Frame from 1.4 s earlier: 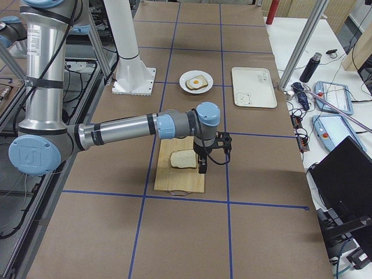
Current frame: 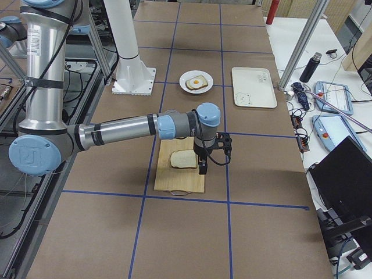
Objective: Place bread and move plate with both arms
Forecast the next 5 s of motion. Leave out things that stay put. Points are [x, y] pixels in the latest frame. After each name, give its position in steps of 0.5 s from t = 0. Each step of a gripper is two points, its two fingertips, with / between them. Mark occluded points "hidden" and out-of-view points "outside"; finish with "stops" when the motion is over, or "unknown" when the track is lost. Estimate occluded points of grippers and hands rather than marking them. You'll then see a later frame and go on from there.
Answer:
robot's right gripper: [200, 156]/[201, 174] [200, 155]/[202, 173] [201, 154]/[204, 172] [200, 154]/[203, 171] [199, 153]/[202, 170] [195, 153]/[198, 170] [193, 156]/[195, 173] [191, 154]/[192, 171] [190, 156]/[190, 173] [188, 157]/[189, 172] [187, 160]/[187, 172]

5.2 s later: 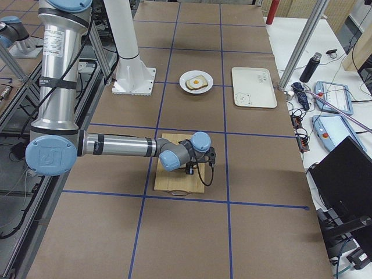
plain bread slice: [184, 159] hidden hidden hidden hidden hidden hidden hidden hidden [196, 80] [196, 80]
robot's left gripper: outside outside outside outside outside outside outside outside outside outside/[210, 0] [213, 7]/[213, 10]
robot's right gripper: [187, 161]/[187, 172] [187, 166]/[187, 168] [188, 162]/[188, 163] [191, 142]/[191, 142] [207, 105]/[207, 105] [208, 79]/[208, 79] [201, 72]/[201, 72] [200, 78]/[200, 78] [199, 80]/[199, 80] [198, 79]/[200, 83] [202, 80]/[206, 93]

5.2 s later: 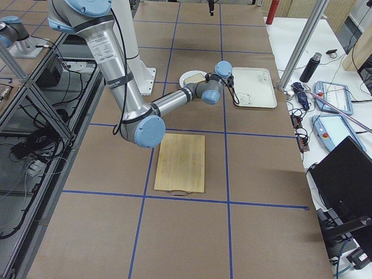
plain bread slice: [196, 80] [196, 80] [196, 80] [196, 80] [196, 80] [196, 80] [196, 80] [196, 81] [197, 81] [202, 81] [219, 79]
white round plate: [196, 82] [196, 82] [196, 82] [196, 82] [196, 82] [196, 82] [196, 82] [196, 82] [197, 83] [202, 83] [220, 81]
toast with fried egg: [196, 83] [196, 83] [196, 83] [196, 83] [196, 83] [196, 83] [196, 83] [196, 84] [197, 84] [202, 84] [220, 82]
robot's left gripper: [212, 13]/[213, 16] [205, 41]/[208, 43] [195, 57]/[199, 58] [195, 62]/[199, 63] [193, 69]/[197, 69] [192, 72]/[194, 71] [189, 75]/[192, 74] [190, 76]/[191, 76] [190, 76]/[190, 76] [194, 73]/[194, 73] [208, 68]/[208, 68]
robot's right gripper: [206, 85]/[210, 99] [216, 108]/[218, 123] [216, 137]/[218, 153] [219, 155]/[224, 172] stops

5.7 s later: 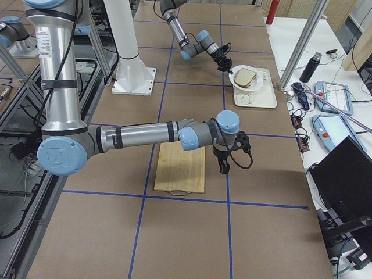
plain bread slice: [245, 77] [251, 79] stops
robot's left gripper: [233, 75]/[233, 74] [239, 78]/[240, 78] [240, 80]/[241, 79] [233, 77]/[241, 71] [222, 67]/[231, 60] [225, 48]/[230, 43] [231, 22]/[233, 22] [229, 5]/[228, 11] [222, 1]/[221, 6] outside/[215, 4] [212, 1]/[211, 6]
robot's right gripper: [217, 155]/[222, 172] [216, 155]/[221, 172] [216, 154]/[221, 172] [216, 155]/[222, 172] [216, 155]/[222, 172] [217, 153]/[222, 171] [218, 151]/[224, 168] [220, 152]/[226, 169] [221, 158]/[227, 176] [220, 161]/[225, 179] [217, 161]/[222, 179]

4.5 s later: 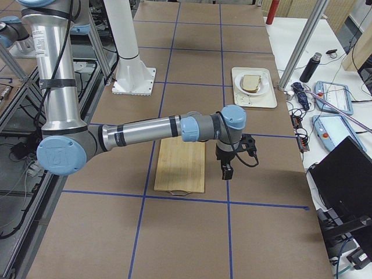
robot's right gripper: [219, 161]/[225, 179] [217, 161]/[222, 179] [215, 160]/[219, 178] [214, 159]/[218, 177] [214, 160]/[218, 178] stops

